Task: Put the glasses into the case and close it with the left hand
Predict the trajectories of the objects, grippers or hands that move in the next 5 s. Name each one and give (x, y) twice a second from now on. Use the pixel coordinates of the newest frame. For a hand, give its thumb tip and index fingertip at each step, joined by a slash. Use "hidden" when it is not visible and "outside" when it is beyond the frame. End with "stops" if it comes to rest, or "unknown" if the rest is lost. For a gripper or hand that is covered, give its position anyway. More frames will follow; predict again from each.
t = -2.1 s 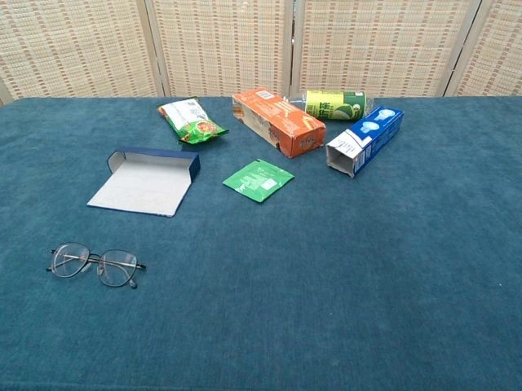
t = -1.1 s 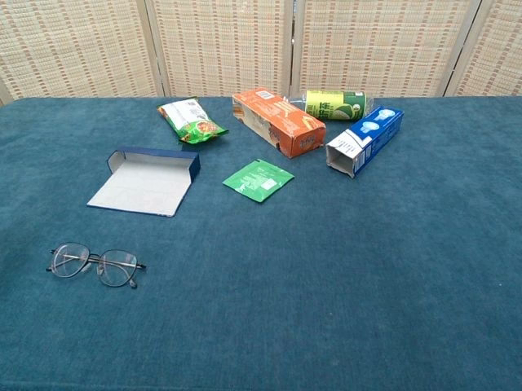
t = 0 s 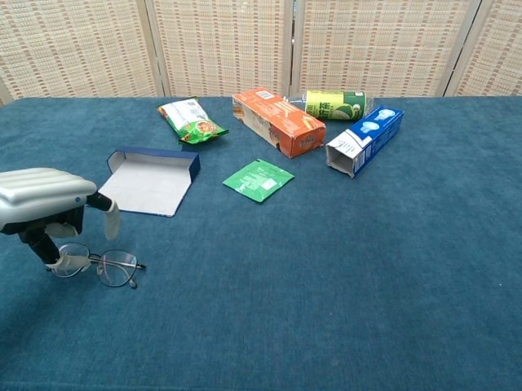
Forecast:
thin-framed eyeglasses: (95, 265) (95, 265) (95, 265) (95, 262) (99, 247) (118, 212) (143, 176) (147, 174) (153, 173) (156, 165) (151, 162)
left robot hand: (89, 261)/(111, 237) (91, 267)/(108, 248) (93, 268)/(101, 254) (96, 261)/(98, 252) (97, 243)/(97, 237) (114, 208)/(114, 203) (140, 172)/(140, 167) (145, 171)/(145, 166) (149, 170)/(152, 165) (152, 163)/(154, 158) (143, 161)/(148, 154)

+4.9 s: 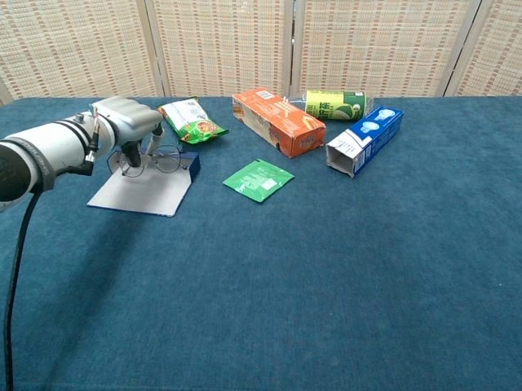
left robot hand: (144, 160)/(148, 155) (137, 165)/(148, 153) (132, 165)/(166, 112) (140, 167)/(168, 118) (140, 166)/(165, 120) (145, 162)/(165, 115) (148, 167)/(171, 115) (157, 188)/(188, 122) (167, 209)/(201, 141) (168, 217)/(201, 152) (168, 218)/(198, 154)

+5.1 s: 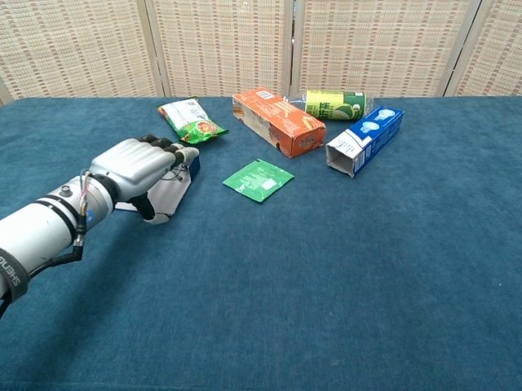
thin-framed eyeglasses: (152, 168) (151, 165) (148, 160) (146, 156) (145, 157) (151, 154) (146, 159) (137, 169) (96, 195) (87, 201) hidden
dark blue glasses case: (145, 180) (145, 176) (144, 164) (144, 162) (143, 162) (147, 160) (141, 162) (130, 169) (88, 195) (79, 200) (86, 195)
left robot hand: (168, 218)/(197, 154) (167, 213)/(194, 147) (162, 191)/(184, 126) (153, 171)/(170, 120) (130, 173)/(136, 155) (131, 167)/(129, 158) (122, 171)/(119, 163) (106, 173)/(104, 167) (52, 199)/(51, 192) (51, 195)/(51, 185) (66, 175)/(72, 165)

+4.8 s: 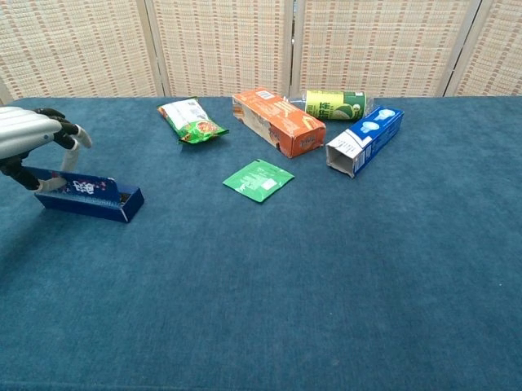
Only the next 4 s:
left robot hand: (65, 182)/(65, 172) (67, 166)/(83, 156) (64, 170)/(91, 128) (66, 180)/(99, 138) (66, 193)/(104, 152) (66, 204)/(99, 169) (68, 202)/(91, 173) (58, 180)/(79, 143) (42, 156)/(63, 104)

